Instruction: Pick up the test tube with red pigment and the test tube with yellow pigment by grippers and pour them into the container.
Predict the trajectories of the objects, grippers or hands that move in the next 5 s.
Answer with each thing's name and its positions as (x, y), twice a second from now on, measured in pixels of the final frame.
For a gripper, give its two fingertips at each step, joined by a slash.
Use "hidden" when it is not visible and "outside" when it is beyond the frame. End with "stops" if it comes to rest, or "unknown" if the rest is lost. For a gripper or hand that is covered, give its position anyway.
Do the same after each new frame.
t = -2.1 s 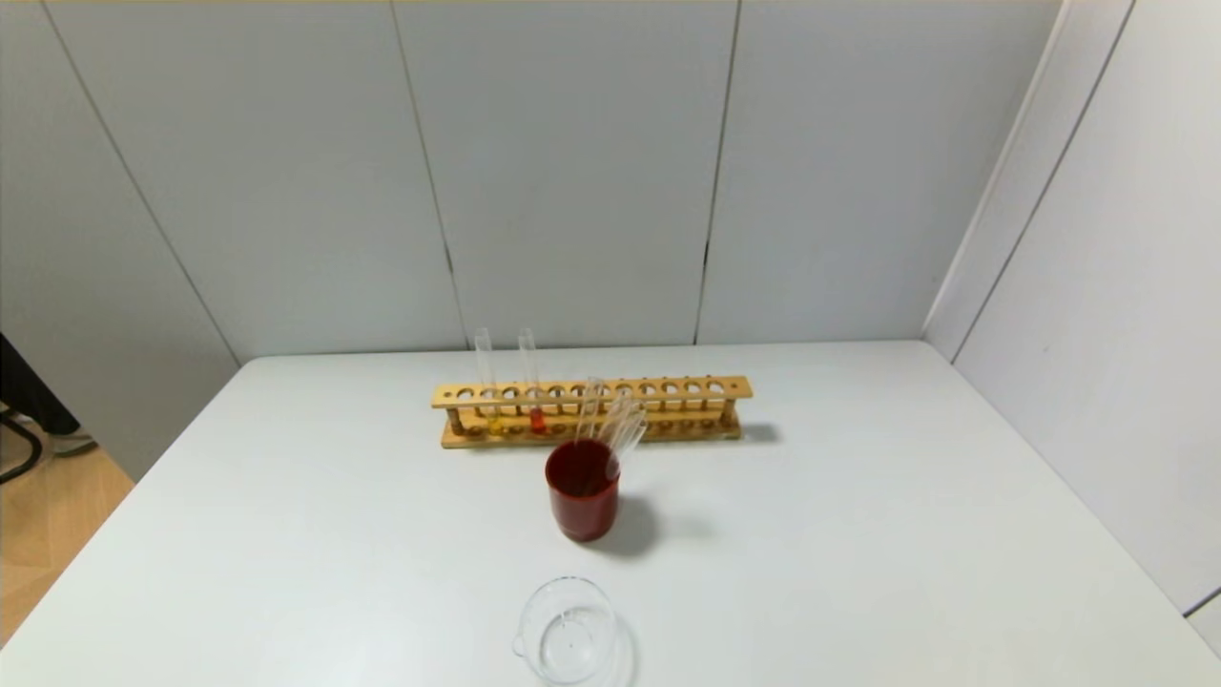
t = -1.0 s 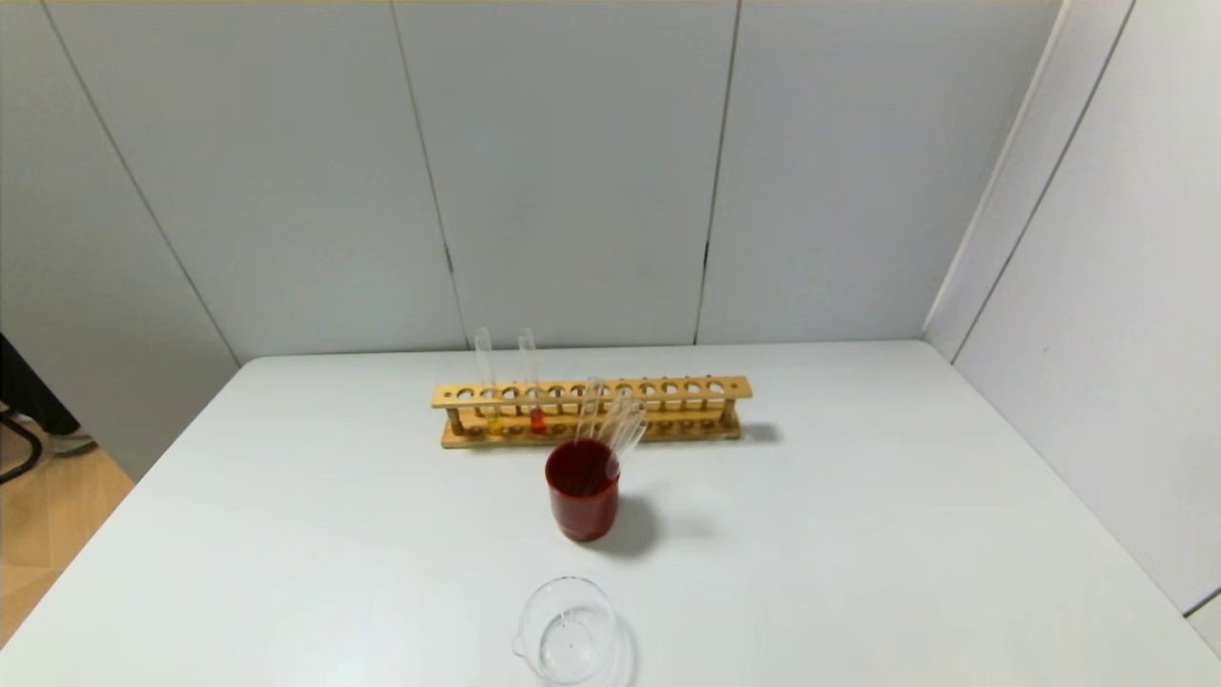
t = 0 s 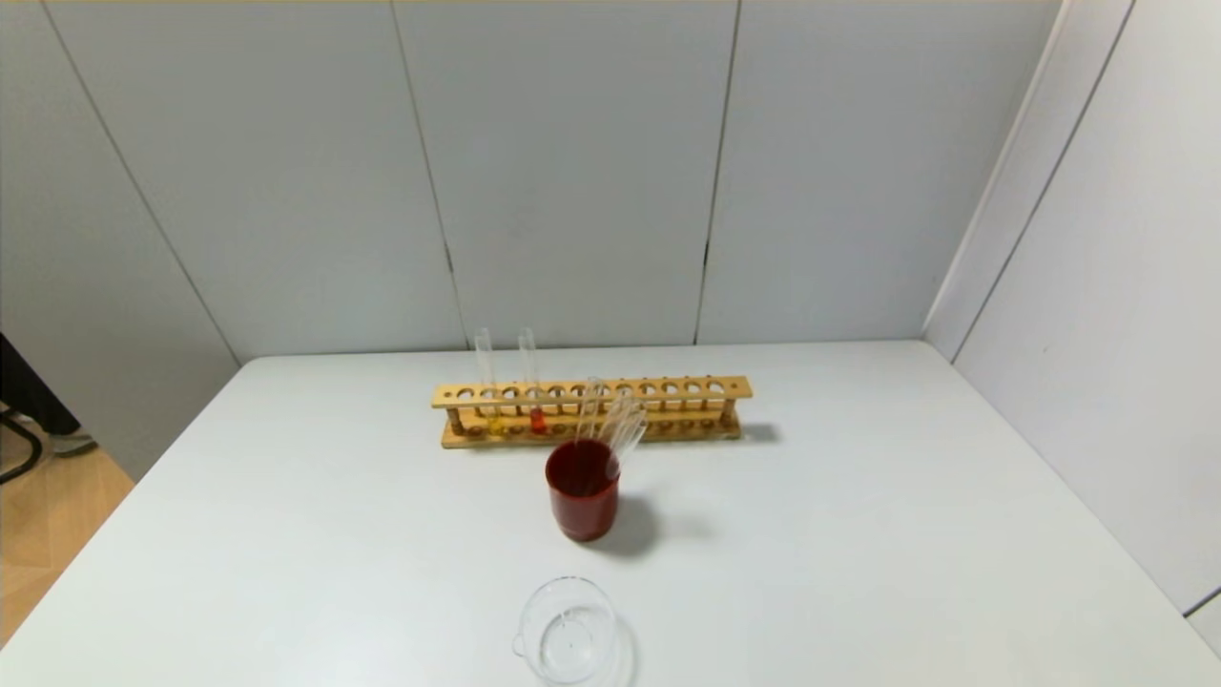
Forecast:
robot's left gripper: outside outside (69, 298)/(186, 301) (245, 299)/(338, 303) (329, 315)/(410, 326) (375, 329)/(444, 341) (370, 324)/(414, 345) (381, 338)/(416, 379) (426, 350)/(456, 388) (441, 347)/(471, 383) (457, 344)/(484, 385)

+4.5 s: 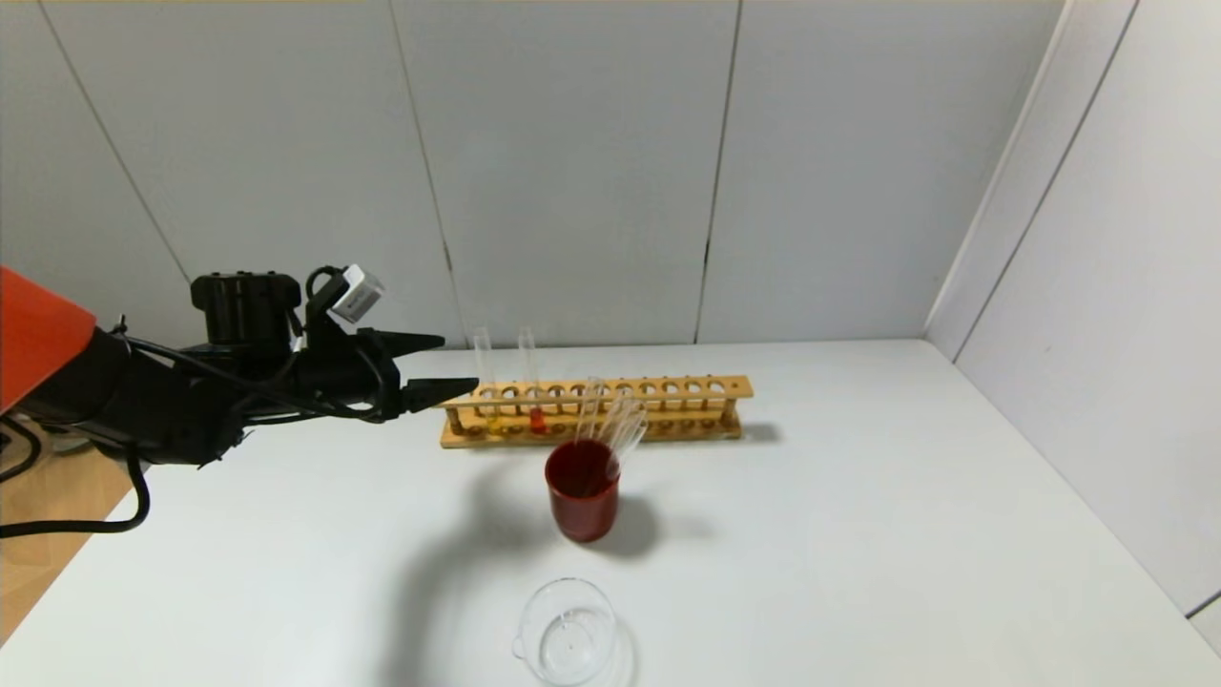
test tube with yellow pigment: (488, 382) (488, 382) (488, 382) (488, 382) (488, 382) (488, 382) (488, 382) (487, 382) (482, 356) (458, 323) (428, 288)
robot's left gripper: (441, 348)/(470, 383) (455, 344)/(483, 384) (465, 351)/(491, 391) (476, 342)/(503, 378) (485, 344)/(512, 379) (486, 344)/(511, 377) (494, 355)/(503, 366) (497, 361)/(502, 366) (497, 340)/(501, 345) (489, 302)/(494, 308) (440, 260)/(445, 265)

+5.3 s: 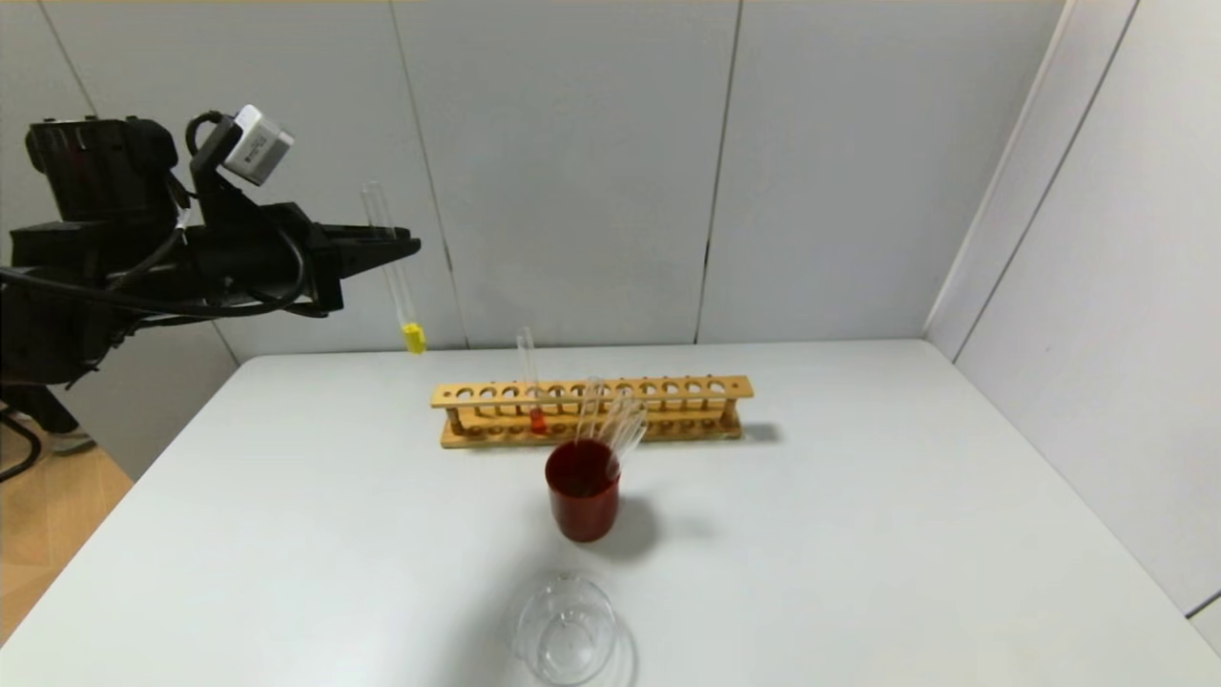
test tube with yellow pigment: (393, 269) (336, 306) (280, 376) (260, 467) (290, 521) (346, 539) (384, 557) (393, 559) hidden hidden hidden
robot's left gripper: (403, 240)/(410, 245) (348, 263)/(355, 270) (294, 343)/(304, 352) (269, 440)/(279, 451) (312, 483)/(321, 496) (378, 506)/(389, 520) (417, 520)/(426, 537) (439, 525)/(447, 542) (446, 526)/(453, 545) (462, 554)/(468, 574) (474, 572)/(478, 592)

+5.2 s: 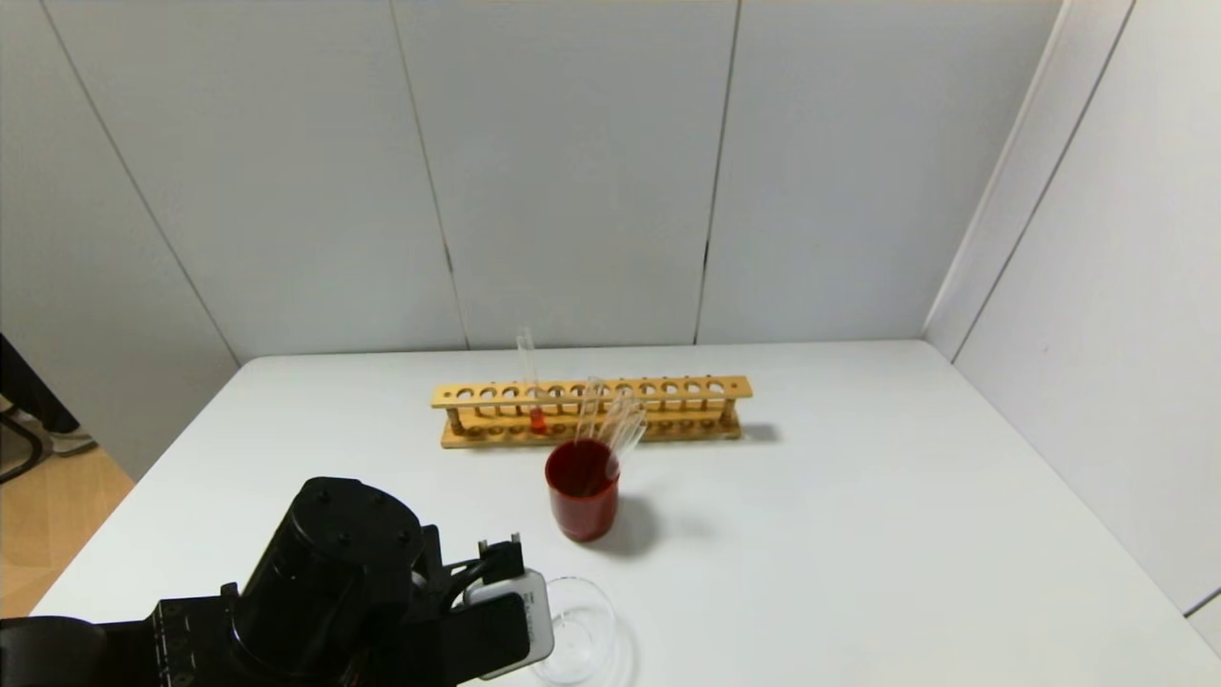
robot's left gripper: (478, 577)/(481, 598) (486, 588)/(487, 608) (492, 589)/(492, 609) (494, 588)/(494, 608) (493, 593)/(491, 613) stops

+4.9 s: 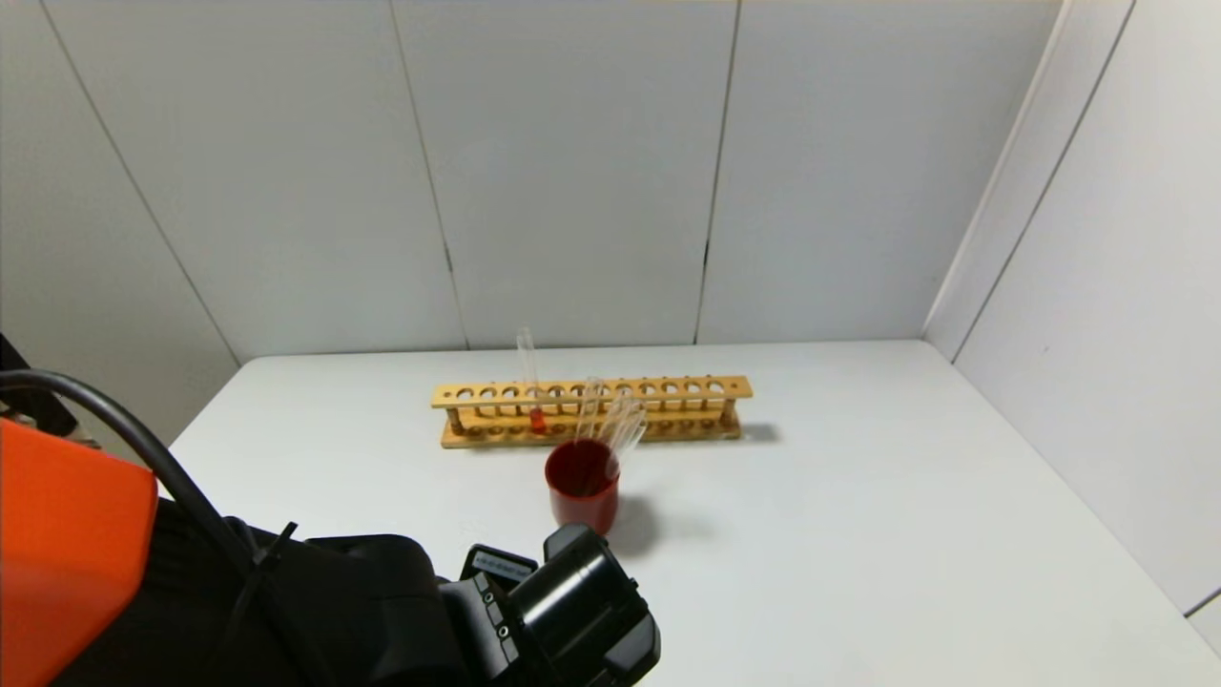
robot's left gripper: (494, 598)/(488, 617) (503, 606)/(496, 625) (505, 610)/(497, 629) (515, 602)/(508, 620) (514, 601)/(507, 619) (512, 594)/(505, 611) (514, 589)/(507, 606) (514, 586)/(507, 604) (515, 583)/(507, 600) stops

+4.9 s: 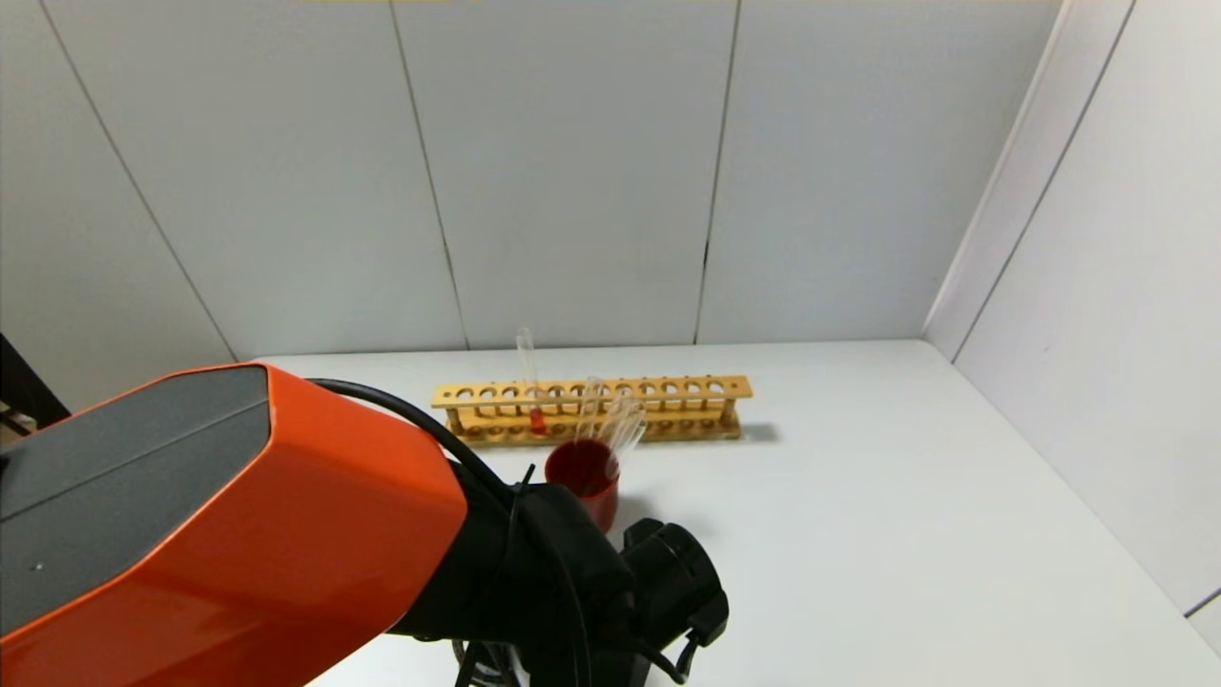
robot's left gripper: (511, 578)/(503, 595) (507, 575)/(499, 591) (508, 573)/(500, 589) (511, 572)/(502, 589) (504, 568)/(495, 585) (508, 563)/(498, 579) (508, 564)/(498, 580) (502, 560)/(492, 577) (485, 561)/(481, 581) (500, 564)/(502, 584) (523, 530)/(530, 549)

